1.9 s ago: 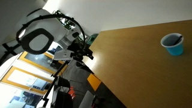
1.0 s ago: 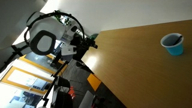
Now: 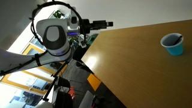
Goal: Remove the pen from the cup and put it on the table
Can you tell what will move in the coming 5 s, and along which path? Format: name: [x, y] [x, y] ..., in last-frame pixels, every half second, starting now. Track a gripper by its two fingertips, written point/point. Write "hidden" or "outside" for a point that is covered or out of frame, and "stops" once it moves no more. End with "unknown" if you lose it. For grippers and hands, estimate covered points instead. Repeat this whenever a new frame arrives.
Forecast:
gripper: [112, 23]/[106, 26] [108, 17]/[106, 20] [113, 29]/[110, 27] [120, 34]/[116, 29] [121, 35]/[117, 29] [129, 39]/[127, 29] [137, 37]/[136, 25] [147, 33]/[147, 21] [157, 37]/[156, 26] [159, 39]/[157, 29] [160, 41]/[158, 30]

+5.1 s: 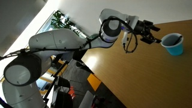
gripper: [161, 41]/[159, 30] [165, 39]/[164, 32] [169, 38]/[167, 32] [173, 38]/[171, 33] [174, 39]/[173, 34] [176, 41]/[174, 36] [177, 42]/[176, 37] [178, 42]/[177, 37] [181, 42]/[180, 38] [181, 40]/[181, 39] [180, 38]/[179, 37]

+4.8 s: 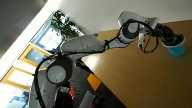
black pen: [178, 41] [175, 39] [171, 35] [166, 30] [152, 30] [141, 33] [135, 39] [131, 46] [127, 52] [125, 55] [124, 57]
gripper: [180, 39]/[180, 38] [178, 36]/[177, 35] [174, 31]/[174, 30] [168, 26]/[167, 24] [151, 23]/[150, 22] [141, 30]/[141, 29] [134, 35]/[134, 34] [130, 43]/[129, 42] [128, 49]/[127, 48] [124, 51]/[123, 51] [123, 54]/[123, 54]

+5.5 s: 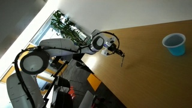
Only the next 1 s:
black pen: [123, 60] [126, 62] [127, 62]

